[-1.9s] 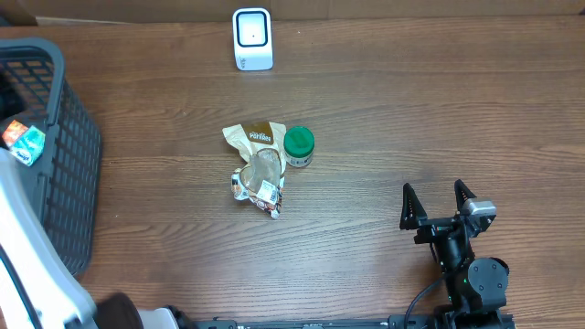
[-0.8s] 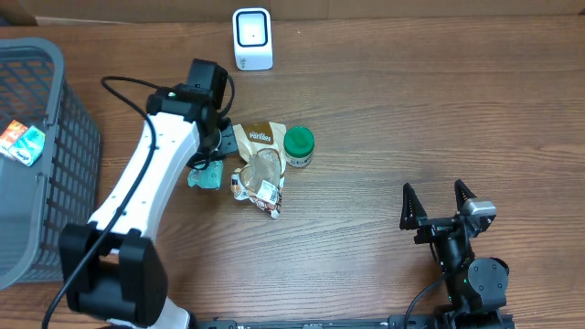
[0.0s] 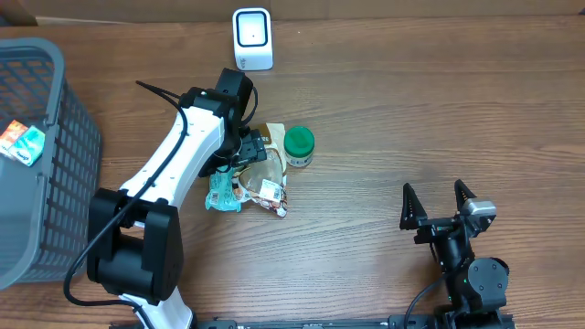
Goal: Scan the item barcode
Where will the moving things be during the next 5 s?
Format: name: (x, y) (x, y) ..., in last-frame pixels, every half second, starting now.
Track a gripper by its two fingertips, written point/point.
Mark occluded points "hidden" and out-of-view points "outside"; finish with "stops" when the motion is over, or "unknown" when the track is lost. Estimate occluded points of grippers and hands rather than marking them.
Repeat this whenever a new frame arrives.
grey plastic basket: (38, 161) (38, 161) (38, 161) (38, 161) (38, 161) (38, 160) (39, 159) (39, 158) (39, 157) (39, 155) (41, 149)
robot's left gripper: (215, 170)/(254, 158) (198, 99)/(247, 86) outside/(39, 41) outside outside/(5, 128) (14, 149)/(41, 134) (29, 149)/(37, 146) (40, 155)/(41, 155) (48, 173)/(57, 166) (4, 139)/(39, 125) (23, 135)/(56, 130)

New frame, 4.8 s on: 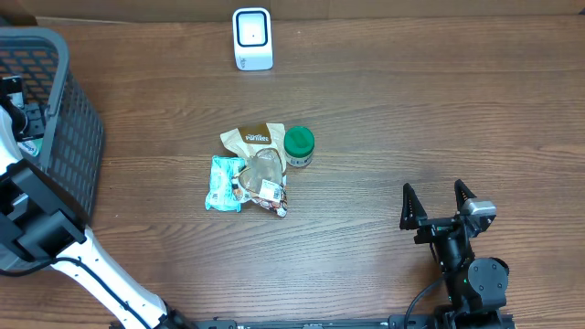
small teal tissue pack: (28, 140) hidden hidden hidden (139, 73) (278, 135) (317, 181) (320, 193) stops
robot's left gripper: (15, 135)/(52, 128) (43, 140)/(60, 137) (53, 143)/(55, 143) outside (149, 74)/(150, 74) (300, 138)/(300, 138) (306, 164)/(337, 173) (292, 125)/(338, 137) (57, 46)/(124, 29) outside outside

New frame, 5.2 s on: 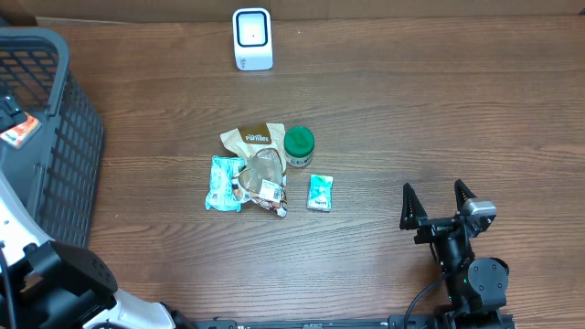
robot's left gripper: outside/(5, 114) outside/(26, 123) outside/(31, 120) outside/(39, 124) outside/(38, 125) outside/(35, 127) outside/(36, 127) outside/(37, 126) outside/(43, 124) (1, 128)/(52, 129) (12, 129)/(58, 133)

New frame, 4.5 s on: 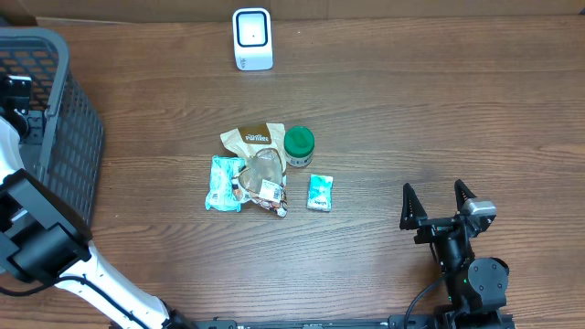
small orange tissue pack: hidden hidden hidden hidden hidden hidden hidden (146, 90) (214, 115) (283, 140) (326, 156)
robot's left gripper: (1, 128)/(52, 129) (12, 129)/(58, 133) (4, 131)/(44, 128) (13, 132)/(33, 128) (22, 132)/(24, 132) (26, 138)/(28, 138) outside (148, 98)/(150, 98) (261, 123)/(263, 123) (306, 145)/(308, 145) (336, 148)/(338, 148)

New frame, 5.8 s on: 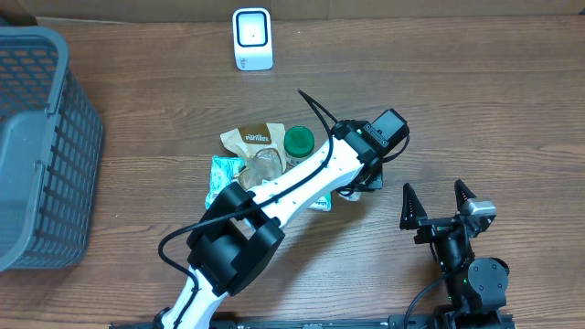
small orange tissue pack: (353, 186) (356, 197) stops
robot's left gripper: (350, 182)/(361, 182) (331, 166)/(375, 170) (268, 107)/(319, 112) (165, 92)/(215, 88) (126, 93)/(176, 87) (115, 88)/(165, 84) stops
robot's right gripper: (408, 187)/(454, 182) (408, 187)/(454, 182) (408, 187)/(454, 182) (408, 187)/(454, 182) (408, 187)/(454, 182) (408, 187)/(454, 182) (408, 187)/(454, 182) (397, 190)/(442, 180) (381, 176)/(422, 172) (367, 193)/(384, 198) (364, 197)/(376, 204)

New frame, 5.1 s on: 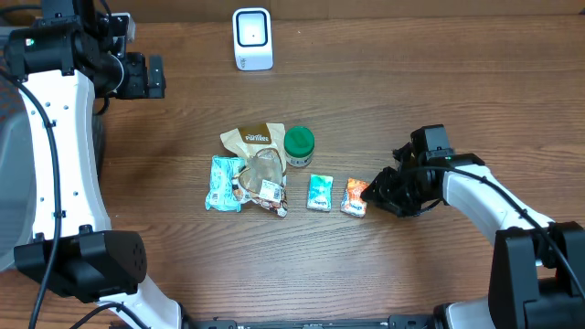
small orange tissue pack: (356, 197) (355, 197) (352, 198) (350, 195) (349, 185) (342, 168) (328, 144) (331, 116) (292, 33) (278, 27) (263, 22)
robot's right gripper: (364, 198)/(375, 204) (358, 203)/(368, 207) (352, 205)/(361, 208) (354, 208)/(356, 209) (357, 210)/(357, 210) (346, 170)/(346, 170) (333, 156)/(333, 156) (336, 128)/(336, 128) (299, 43)/(299, 43) (271, 5)/(271, 5) (269, 23)/(269, 22)

